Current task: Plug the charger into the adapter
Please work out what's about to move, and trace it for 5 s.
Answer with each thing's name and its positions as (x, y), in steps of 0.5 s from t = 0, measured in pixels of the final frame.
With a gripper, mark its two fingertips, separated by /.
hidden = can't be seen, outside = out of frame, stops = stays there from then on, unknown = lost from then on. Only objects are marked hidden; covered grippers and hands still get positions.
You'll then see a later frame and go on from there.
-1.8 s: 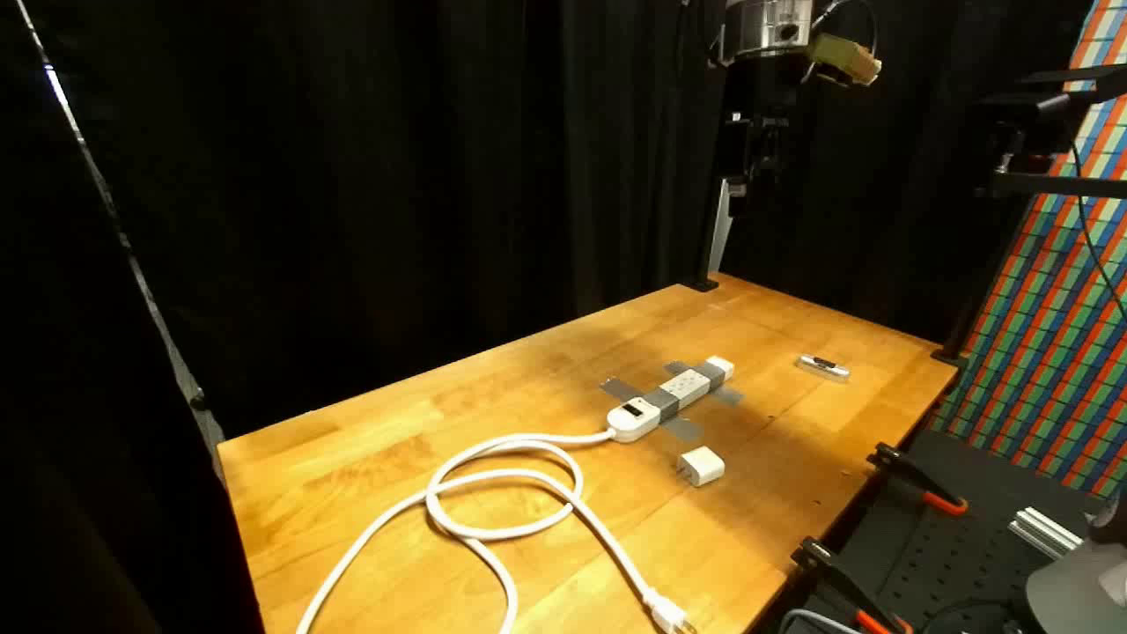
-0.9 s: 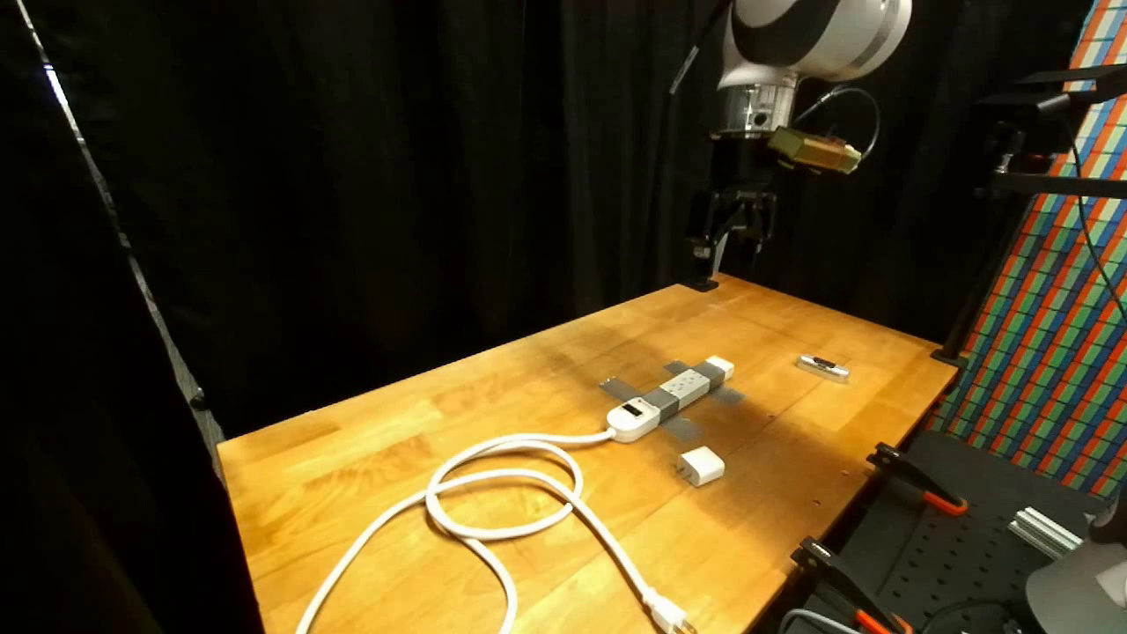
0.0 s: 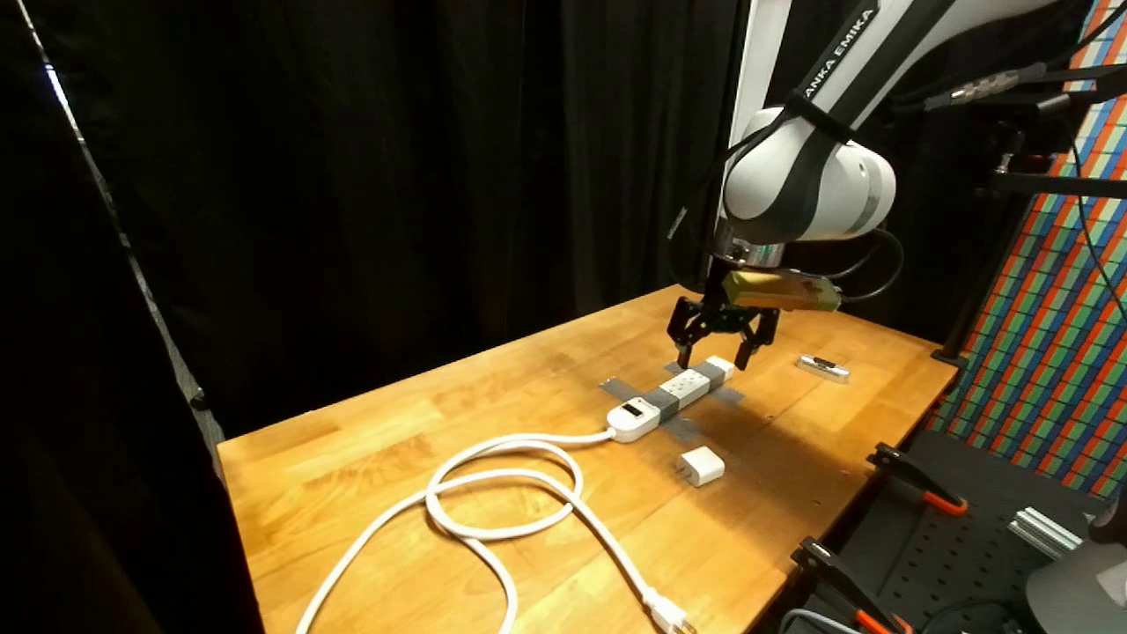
white charger: (701, 465) (701, 465) (701, 465) (701, 465) (701, 465) (705, 465) (713, 460) (719, 447) (716, 433) (709, 419) (704, 410)
gripper: (736, 368)/(683, 367) (757, 384)/(701, 378) (790, 414)/(729, 423) (787, 416)/(724, 433) (787, 438)/(734, 456) (752, 446)/(705, 464) (763, 443)/(721, 467) (768, 427)/(728, 453) (763, 406)/(721, 427) (763, 394)/(719, 412) (767, 380)/(722, 398)

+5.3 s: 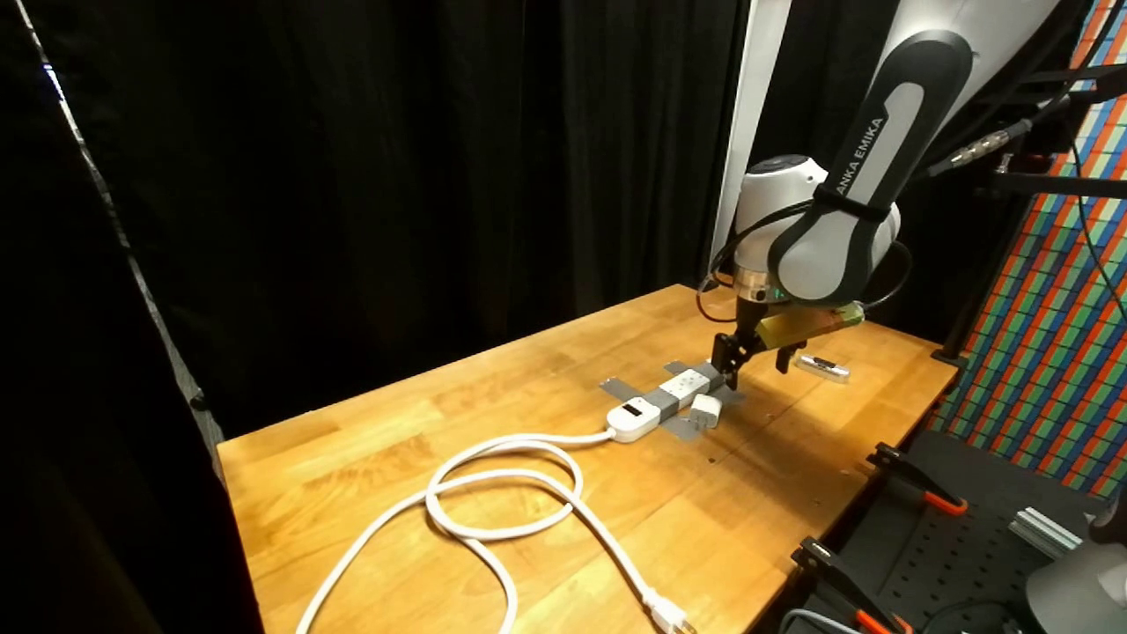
white charger: (704, 410) (704, 410) (704, 410) (708, 406) (719, 397) (730, 389) (740, 382) (750, 376) stops
gripper: (777, 371)/(732, 387) (770, 396)/(715, 399) (764, 410)/(707, 409) (766, 431)/(709, 431) (766, 421)/(710, 420) (790, 409)/(734, 410) (808, 381)/(755, 385) (810, 356)/(759, 361) (780, 361)/(728, 356) (771, 351)/(723, 337) (785, 378)/(734, 370)

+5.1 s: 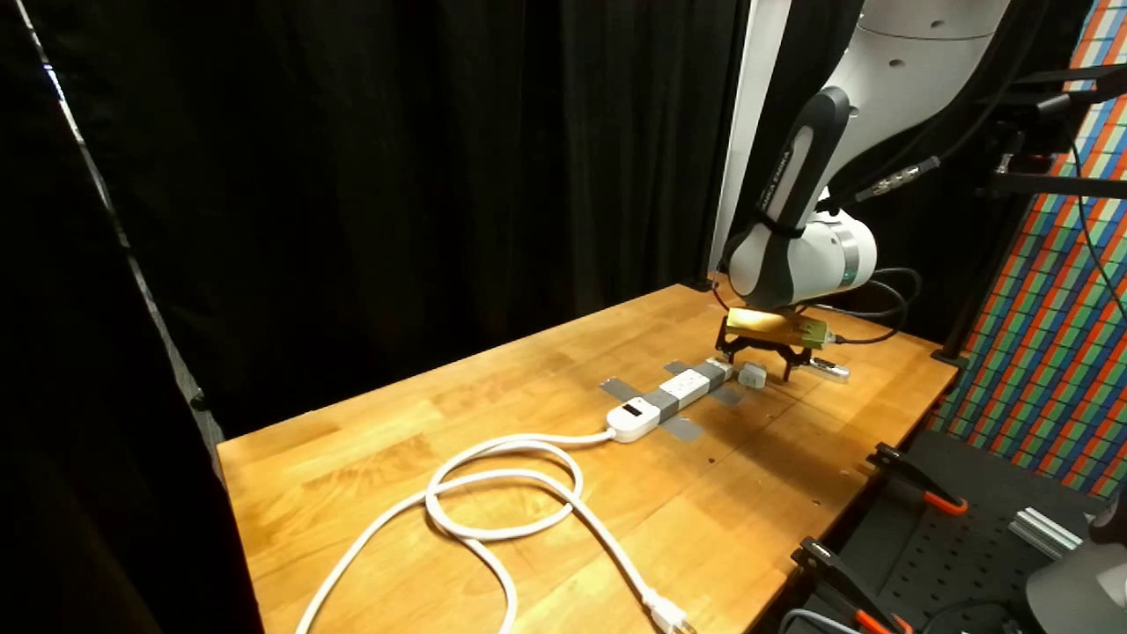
white charger: (752, 375) (752, 375) (750, 374) (748, 372) (747, 372) (762, 377) (778, 383) (780, 387) (783, 391) (794, 393) (801, 396)
gripper: (782, 379)/(731, 370) (774, 373)/(724, 364) (757, 372)/(725, 366) (751, 369)/(737, 367) (767, 373)/(725, 367) (792, 374)/(741, 373) (823, 373)/(770, 379) (812, 384)/(761, 394) (806, 396)/(757, 410) (824, 386)/(779, 405) (872, 378)/(834, 405)

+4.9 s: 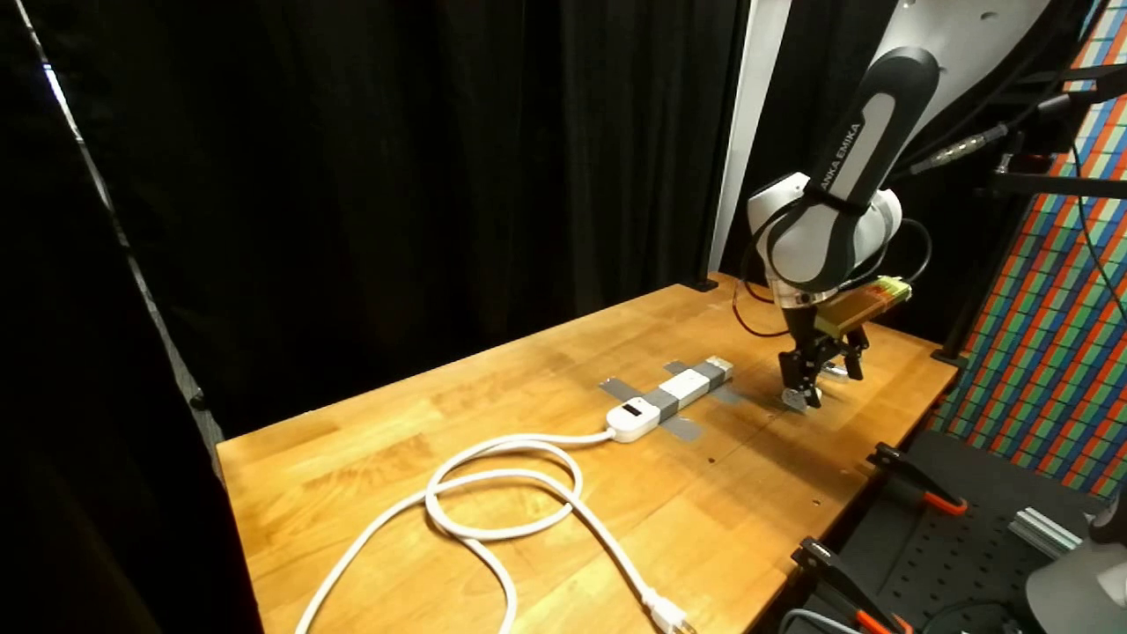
gripper: (854, 379)/(817, 406) (882, 380)/(832, 395) (863, 378)/(805, 378) (810, 344)/(758, 349) (803, 340)/(752, 344) (816, 331)/(761, 329) (828, 317)/(771, 312) (827, 368)/(769, 359) (805, 414)/(751, 396) (794, 403)/(742, 386) (801, 403)/(750, 386)

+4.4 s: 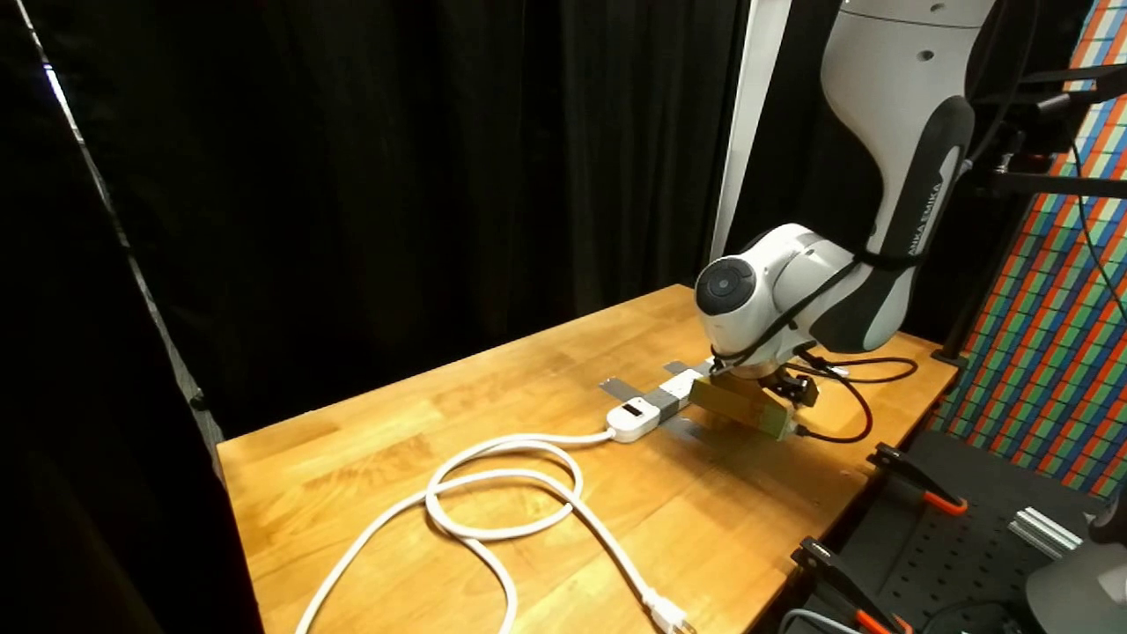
white charger: hidden hidden hidden hidden hidden hidden hidden hidden hidden (764, 386) (731, 396)
gripper: (793, 403)/(742, 386) (800, 403)/(748, 386) (803, 403)/(751, 387) (813, 405)/(759, 390) (828, 408)/(773, 393) (833, 404)/(780, 390) (812, 397)/(784, 390) (812, 397)/(784, 389) (799, 390)/(770, 385) (783, 386)/(753, 382) (746, 407)/(714, 402)

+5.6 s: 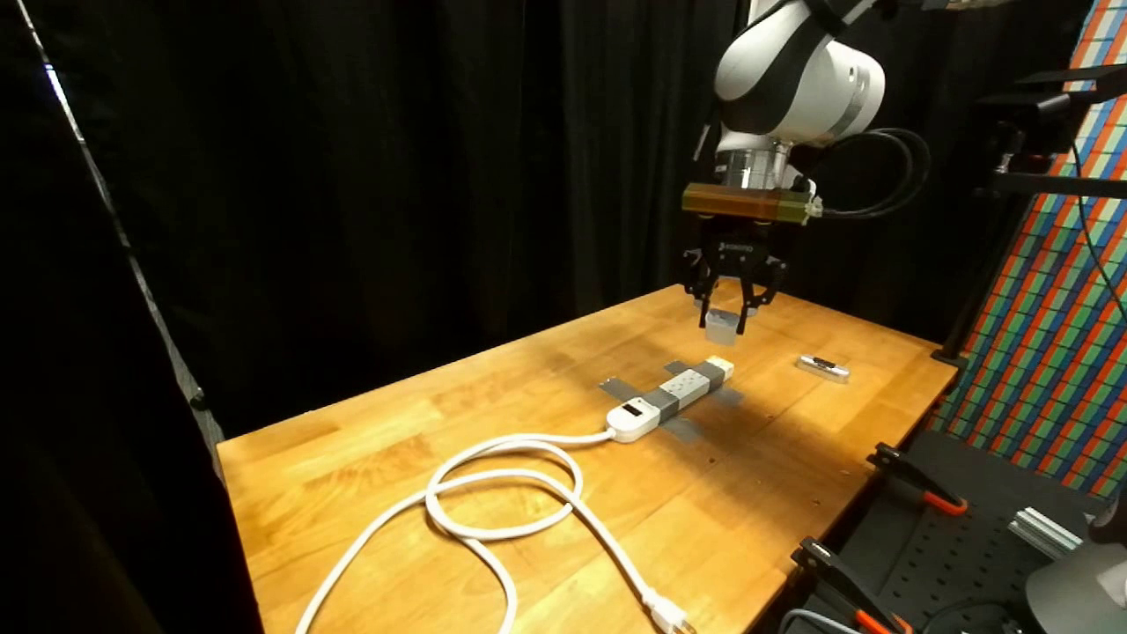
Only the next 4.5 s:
white charger: (720, 326) (715, 343) (676, 358) (677, 363) (678, 366) stops
gripper: (739, 333)/(706, 328) (738, 352)/(704, 348) (688, 364)/(658, 357) (690, 369)/(663, 363) (693, 374)/(667, 369) stops

